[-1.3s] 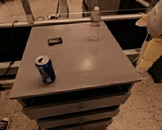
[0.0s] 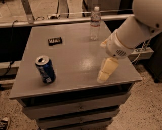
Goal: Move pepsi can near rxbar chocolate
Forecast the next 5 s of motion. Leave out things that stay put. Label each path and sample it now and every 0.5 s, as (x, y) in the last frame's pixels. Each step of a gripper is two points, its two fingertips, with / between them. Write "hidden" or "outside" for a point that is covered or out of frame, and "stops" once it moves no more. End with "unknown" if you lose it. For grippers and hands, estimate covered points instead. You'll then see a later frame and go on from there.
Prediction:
blue Pepsi can: (46, 70) (46, 70) (46, 70) (46, 70) (46, 70) (46, 68) (51, 62) (60, 55) (64, 50) (65, 44) (64, 42)
robot gripper with yellow fingers: (100, 81)/(101, 45) (83, 82)/(85, 47) (65, 83)/(69, 49) (49, 84)/(55, 51) (38, 83)/(46, 53) (36, 77)/(43, 56) (42, 70)/(48, 51) (51, 61)/(57, 43) (54, 55)/(61, 38) (56, 48)/(63, 33) (55, 44)/(62, 32)

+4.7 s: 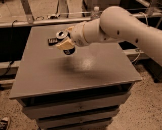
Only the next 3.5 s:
blue Pepsi can: (66, 42) (63, 42) (63, 41) (63, 39) (64, 38) stops
robot gripper with yellow fingers: (57, 46)/(63, 32) (55, 44)/(62, 32) (54, 42)/(62, 31) (54, 39)/(63, 30) (52, 41)/(67, 26) (53, 43)/(74, 23) (63, 43)/(82, 22) (72, 44)/(90, 20)

